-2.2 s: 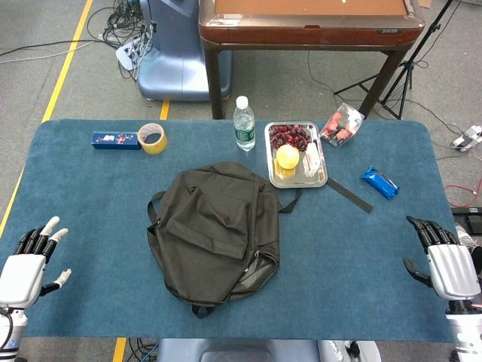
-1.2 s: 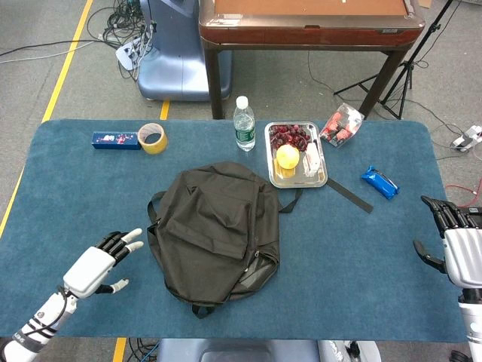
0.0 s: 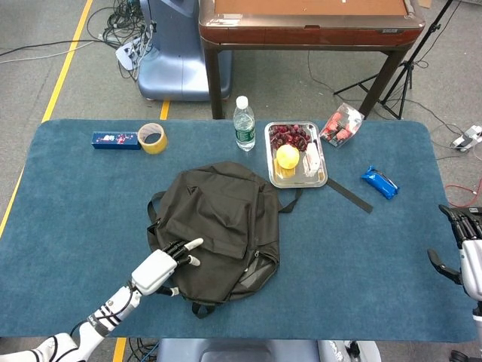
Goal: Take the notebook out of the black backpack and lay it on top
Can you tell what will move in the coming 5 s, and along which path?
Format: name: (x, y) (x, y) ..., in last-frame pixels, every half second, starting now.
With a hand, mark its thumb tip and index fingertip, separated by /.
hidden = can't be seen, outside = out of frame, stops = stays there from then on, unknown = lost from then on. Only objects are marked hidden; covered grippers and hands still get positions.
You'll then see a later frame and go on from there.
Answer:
left robot hand: (179, 291)/(199, 264) (188, 276)/(200, 261) (194, 247)/(201, 234) (197, 235)/(204, 222) (203, 227)/(209, 216) (201, 223)/(206, 213) (199, 219)/(204, 211) (195, 213)/(201, 206) (196, 215)/(201, 209) (196, 214)/(201, 208) (194, 210)/(199, 204)
right robot hand: (429, 250)/(439, 205) (428, 250)/(437, 205) (388, 261)/(385, 218) (313, 291)/(293, 254) (273, 311)/(248, 278) (249, 293)/(226, 267) (233, 275)/(213, 256) (226, 266)/(205, 249) (225, 265)/(205, 247) (225, 260)/(209, 244) (225, 254)/(213, 243)

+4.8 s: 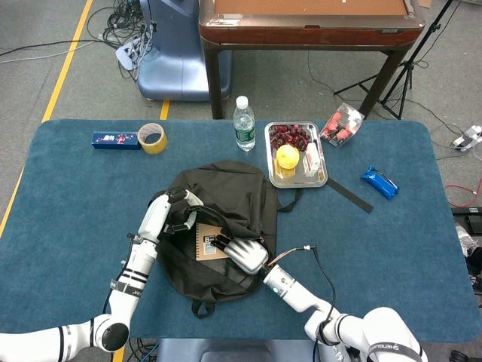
tan spiral notebook: (221, 235) (222, 234) (223, 235) (225, 243) (234, 252) (259, 239) (287, 206) (277, 191) (260, 203) (264, 224) (266, 228)
left robot hand: (195, 213)/(200, 207) (193, 208)/(197, 202) (191, 207)/(193, 198) (189, 207)/(189, 196) (188, 208)/(187, 197) (185, 213)/(186, 203) (181, 219)/(186, 213) (180, 224)/(186, 217) (178, 231)/(185, 219) (170, 244)/(184, 220) (148, 243)/(153, 198)
right robot hand: (225, 256)/(212, 242) (225, 253)/(215, 243) (226, 252)/(217, 244) (232, 256)/(223, 249) (246, 259)/(239, 251) (273, 245)/(270, 235) (299, 212)/(296, 203) (284, 194)/(280, 185) (266, 210)/(258, 188) (275, 236)/(256, 186) (318, 232)/(306, 178)

